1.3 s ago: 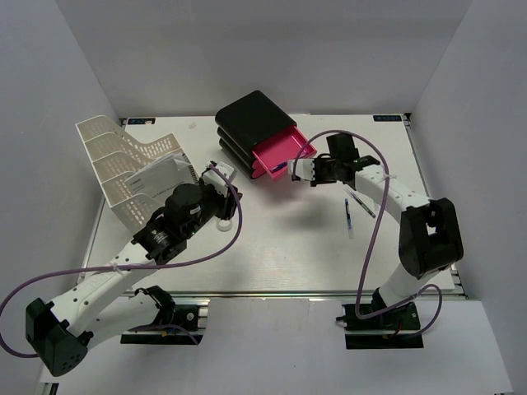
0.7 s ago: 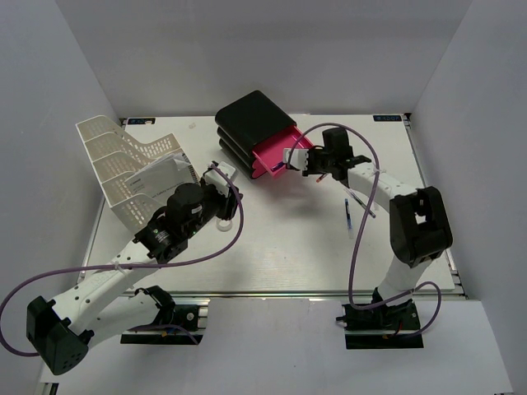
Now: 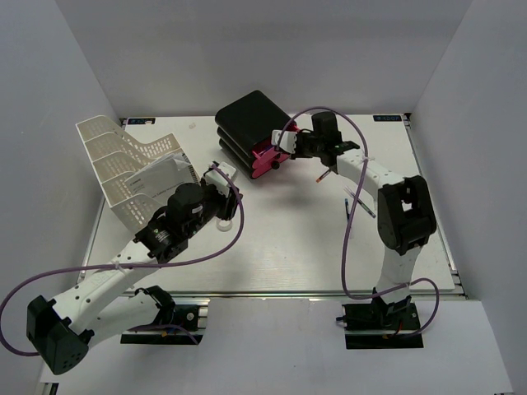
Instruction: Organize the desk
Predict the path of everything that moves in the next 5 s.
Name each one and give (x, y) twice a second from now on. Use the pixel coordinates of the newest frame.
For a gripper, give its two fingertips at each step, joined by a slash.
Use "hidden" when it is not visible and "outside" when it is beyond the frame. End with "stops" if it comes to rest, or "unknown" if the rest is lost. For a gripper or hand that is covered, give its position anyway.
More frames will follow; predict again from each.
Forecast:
pink top drawer: (264, 134) (262, 132) (260, 130) (259, 128) stops
pink middle drawer: (259, 139) (259, 139) (259, 139) (259, 139) (259, 139) (258, 138) (258, 137) (267, 147) (273, 153) stops
robot's left gripper: (230, 187)/(242, 194) (230, 188)/(242, 195) (230, 188)/(242, 195) (230, 188)/(242, 195) (230, 188)/(242, 195) (230, 188)/(242, 195) (231, 189)/(242, 196) (231, 189)/(242, 196) (232, 191)/(247, 200) (244, 206)/(244, 206) (242, 217)/(252, 220)
robot's right gripper: (291, 145)/(291, 142) (284, 147)/(285, 135) (291, 155)/(291, 155) (280, 169)/(290, 161) (272, 157)/(281, 155) (271, 154)/(280, 154) (272, 154)/(277, 154) (283, 167)/(288, 167) (286, 172)/(299, 169) (313, 181)/(313, 181) (317, 202)/(323, 195)

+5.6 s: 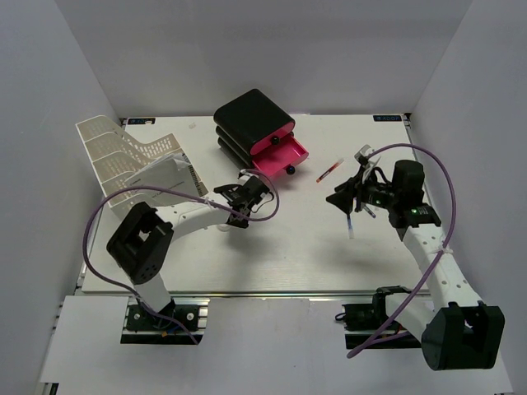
clear tape roll: (224, 224) (224, 224) (224, 224) hidden hidden hidden hidden (282, 163) stops
robot's left gripper: (228, 219)/(237, 222) (230, 221)/(235, 223) (237, 222)/(237, 222) (277, 165)/(277, 165) (286, 159)/(286, 159) (281, 153)/(281, 153) (275, 153)/(284, 155) (269, 176)/(269, 176) (248, 200)/(248, 200) (236, 189)/(236, 189) (234, 189)/(234, 189)
robot's right gripper: (326, 197)/(334, 189) (331, 196)/(339, 188) (336, 194)/(344, 187) (337, 194)/(345, 187) (337, 195)/(346, 188) (338, 194)/(347, 187) (341, 194)/(349, 187) (337, 204)/(337, 204) (314, 177)/(314, 177) (302, 168)/(302, 168) (299, 162)/(299, 162)

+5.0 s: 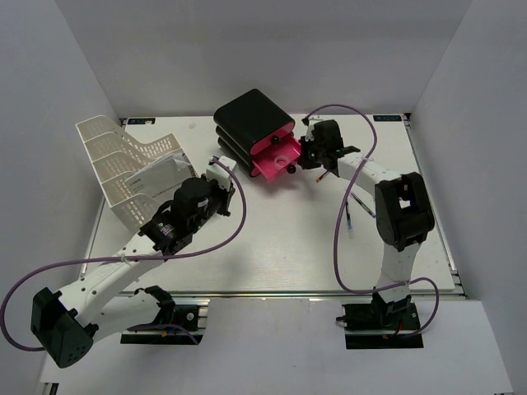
pink middle drawer: (275, 155) (267, 146) (259, 138) stops
pink bottom drawer: (258, 148) (258, 148) (258, 148) (258, 148) (258, 148) (258, 148) (258, 148) (258, 148) (269, 160) (275, 166) (276, 167)
clear tape roll: (281, 161) (274, 152) hidden hidden hidden hidden hidden hidden hidden hidden hidden
robot's right gripper: (299, 162)/(299, 162) (288, 157)/(288, 157) (279, 151)/(279, 151) (278, 150)/(278, 150) (279, 162)/(287, 163) (274, 164)/(283, 166) (270, 165)/(279, 167) (270, 163)/(274, 164) (281, 173)/(286, 174) (285, 180)/(299, 182) (311, 172)/(311, 172)

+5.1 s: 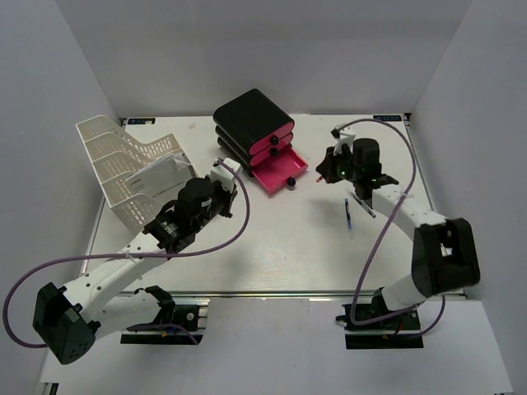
dark purple pen: (360, 202) (360, 202) (360, 202) (360, 202) (359, 202) (350, 196) (306, 165) hidden hidden (278, 176) (282, 176)
robot's left gripper: (237, 191)/(237, 191) (243, 194)/(259, 209) (245, 197)/(261, 213) (246, 198)/(262, 213) (246, 198)/(262, 213) (246, 198)/(262, 213) (239, 193)/(257, 208) (233, 189)/(252, 203) (233, 191)/(252, 204) (239, 195)/(249, 203) (293, 219)/(294, 220)
robot's right gripper: (318, 168)/(318, 168) (337, 191)/(354, 183) (350, 194)/(360, 188) (355, 202)/(365, 197) (358, 206)/(362, 204) (354, 198)/(354, 198) (302, 166)/(302, 166) (294, 158)/(294, 158) (284, 171)/(283, 167) (286, 160)/(286, 160) (340, 188)/(341, 188)

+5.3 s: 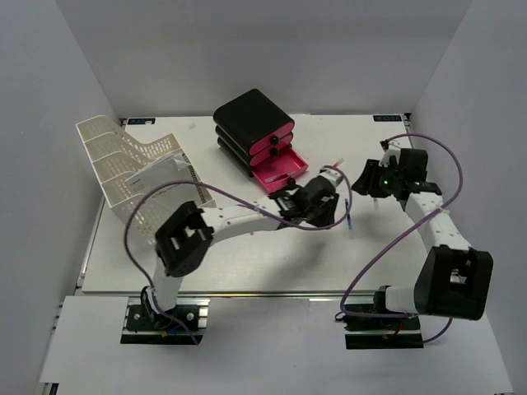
blue pen: (348, 218) (348, 218) (348, 218) hidden hidden (325, 231) (310, 229) (294, 201) (285, 184) (282, 180) (282, 178)
robot's left gripper: (324, 217)/(332, 221) (337, 214)/(354, 217) (345, 211)/(357, 213) (344, 214)/(352, 215) (346, 214)/(351, 214) (325, 217)/(326, 217) (304, 223)/(305, 223) (296, 201)/(297, 202) (294, 159)/(295, 160) (282, 154)/(283, 155) (281, 164)/(284, 166)
robot's right gripper: (352, 187)/(361, 187) (386, 176)/(390, 177) (395, 176)/(399, 177) (398, 177)/(402, 178) (401, 177)/(404, 178) (403, 177)/(406, 179) stops

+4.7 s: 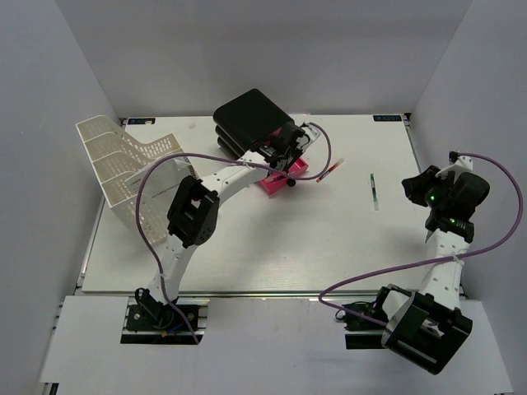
robot's left gripper: (283, 159)/(284, 160) (279, 162)/(285, 168) (291, 164)/(291, 164) (283, 195)/(283, 195) (249, 190)/(268, 200) (236, 188)/(252, 197) (235, 187)/(250, 195) (236, 188)/(250, 196) (236, 188)/(250, 196) (232, 186)/(247, 193) (228, 187)/(242, 194)
robot's right gripper: (405, 180)/(407, 181) (405, 180)/(408, 181) (398, 183)/(398, 183) (393, 184)/(393, 184) (380, 176)/(396, 177) (373, 181)/(379, 181) (371, 188)/(381, 186) (370, 192)/(376, 191) (365, 190)/(366, 190) (308, 174)/(309, 173) (290, 164)/(290, 162)

